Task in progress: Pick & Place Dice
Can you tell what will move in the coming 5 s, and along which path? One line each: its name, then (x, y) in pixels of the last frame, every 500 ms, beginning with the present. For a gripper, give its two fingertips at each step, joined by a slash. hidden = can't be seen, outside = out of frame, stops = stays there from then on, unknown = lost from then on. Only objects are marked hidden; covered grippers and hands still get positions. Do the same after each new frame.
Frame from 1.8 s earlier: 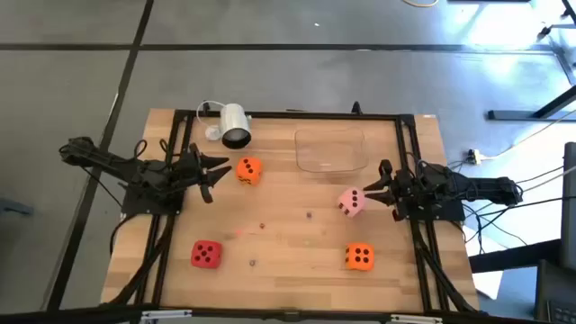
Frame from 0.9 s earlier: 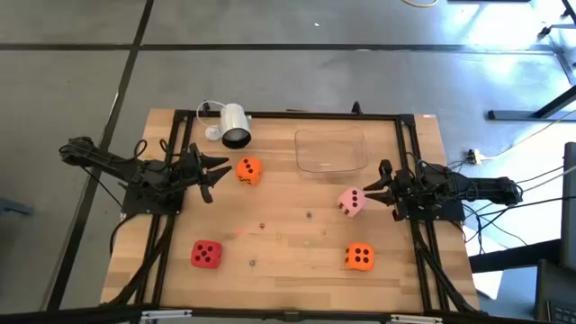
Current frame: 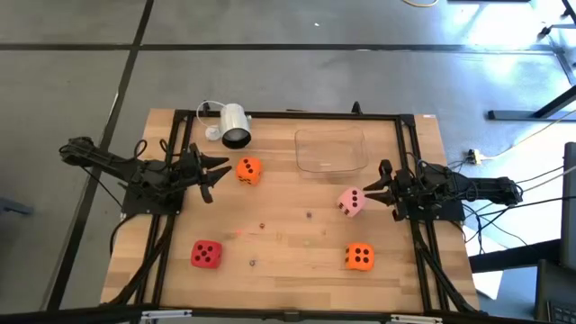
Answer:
robot's left gripper: (230, 161)/(233, 167) (230, 161)/(233, 167) (230, 161)/(233, 167) (230, 160)/(233, 167) (231, 161)/(233, 167) (233, 163)/(235, 168) (229, 156)/(232, 161) (226, 149)/(230, 155) (234, 142)/(237, 148) (255, 143)/(257, 149) (256, 140)/(258, 147)
robot's right gripper: (365, 195)/(364, 190) (365, 195)/(364, 190) (365, 195)/(364, 190) (365, 196)/(364, 190) (366, 194)/(365, 189) (366, 188)/(365, 183) (368, 177)/(368, 172) (371, 159)/(372, 154) (369, 172)/(369, 167) (354, 181)/(354, 176) (349, 187)/(351, 183)

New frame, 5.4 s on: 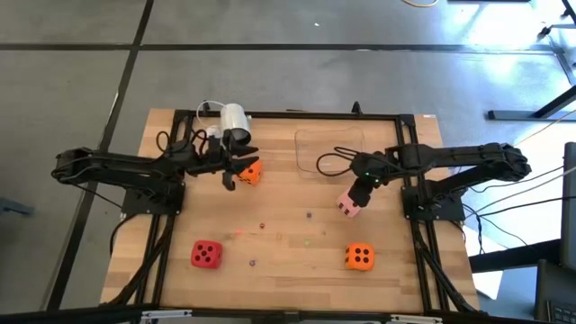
large pink die: (351, 202) (351, 202) (351, 202) (350, 202) (344, 206) (341, 208) (338, 210) (337, 211) (337, 211) (336, 212) (333, 216)
robot's right gripper: (353, 187)/(357, 182) (358, 187)/(365, 178) (359, 189)/(366, 182) (356, 199)/(363, 194) (346, 200)/(351, 195) (343, 202)/(344, 201) (337, 204)/(337, 204) (338, 204)/(339, 201) (341, 199)/(347, 193) (336, 204)/(342, 197) (332, 215)/(338, 208)

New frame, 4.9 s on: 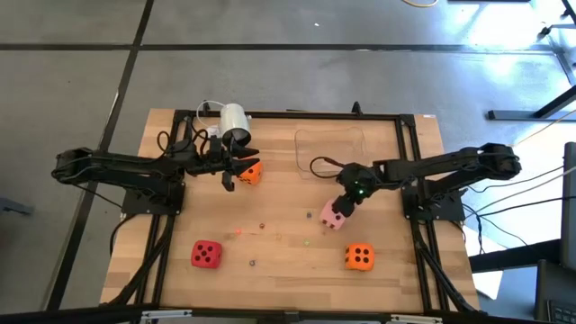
large pink die: (334, 214) (331, 222) (325, 207) (319, 186) (320, 161) (317, 150) (321, 150) (332, 151) stops
robot's left gripper: (259, 152)/(259, 158) (259, 152)/(259, 158) (259, 152)/(259, 158) (259, 152)/(259, 158) (259, 152)/(259, 158) (259, 152)/(259, 158) (259, 152)/(259, 158) (259, 152)/(259, 158) (260, 158)/(260, 165) (254, 138)/(259, 146) (254, 145)/(257, 155)
robot's right gripper: (333, 212)/(339, 205) (333, 217)/(335, 214) (331, 216)/(332, 214) (328, 181)/(329, 179) (330, 155)/(331, 153) (321, 151)/(323, 149) (320, 151)/(324, 148) (319, 153)/(325, 147) (311, 161)/(316, 153) (321, 156)/(327, 148) (337, 152)/(343, 144)

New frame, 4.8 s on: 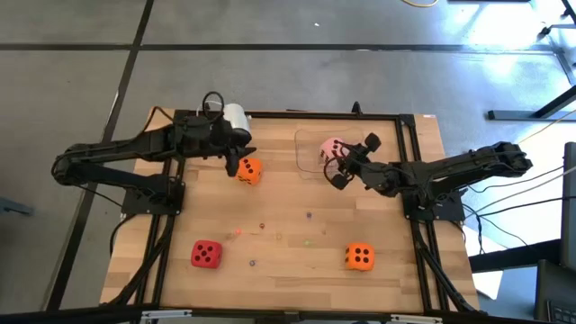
large orange die: (248, 170) (248, 170) (248, 170) (248, 170) (248, 170) (249, 170) (251, 167) (254, 166) (269, 166) (295, 149) (309, 140)
robot's left gripper: (252, 139)/(256, 148) (250, 156)/(252, 166) (252, 161)/(251, 172) (242, 163)/(242, 177) (245, 164)/(245, 178) (247, 166)/(246, 179) (245, 167)/(245, 174) (251, 174)/(251, 176) (261, 172)/(262, 174) (285, 148)/(287, 151) (302, 141)/(303, 144)
robot's right gripper: (333, 151)/(339, 143) (340, 153)/(346, 146) (340, 153)/(346, 146) (340, 153)/(346, 146) (340, 152)/(346, 145) (338, 154)/(344, 147) (338, 154)/(344, 147) (340, 152)/(346, 145) (348, 144)/(355, 138) (349, 148)/(356, 142) (348, 151)/(355, 144)

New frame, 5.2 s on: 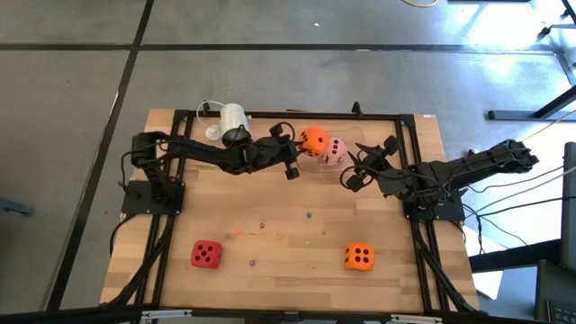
large orange die: (313, 141) (311, 141) (311, 147) (311, 153) (311, 159) stops
robot's left gripper: (304, 143)/(305, 145) (302, 141)/(304, 146) (302, 141)/(305, 149) (294, 145)/(297, 153) (264, 170)/(266, 178) (249, 198)/(250, 205) (234, 220)/(235, 227) (221, 241)/(222, 247) (205, 233)/(207, 240) (208, 228)/(208, 240) (209, 225)/(209, 234)
robot's right gripper: (348, 152)/(355, 145) (346, 154)/(353, 147) (346, 154)/(353, 147) (346, 155)/(353, 147) (343, 160)/(349, 152) (339, 166)/(344, 157) (335, 172)/(339, 164) (322, 181)/(327, 173) (315, 191)/(318, 183) (310, 193)/(314, 185) (310, 194)/(313, 185)

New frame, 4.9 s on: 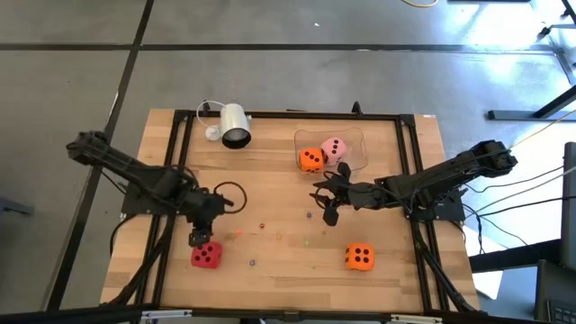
large red die: (206, 254) (206, 254) (205, 256) (204, 257) (205, 269) (216, 269) (226, 269) (247, 227) (268, 186) (290, 156) (324, 149)
robot's left gripper: (211, 224)/(211, 234) (206, 234)/(205, 242) (206, 243)/(206, 250) (205, 246)/(204, 253) (209, 256)/(207, 261) (213, 262)/(213, 262) (227, 260)/(227, 260) (247, 238)/(247, 238) (261, 188)/(261, 188) (277, 155)/(277, 155) (315, 147)/(315, 147)
robot's right gripper: (310, 194)/(313, 185) (310, 194)/(313, 185) (310, 194)/(313, 185) (310, 194)/(313, 185) (310, 194)/(313, 185) (310, 194)/(313, 185) (315, 180)/(319, 173) (331, 170)/(336, 161) (330, 177)/(333, 168) stops

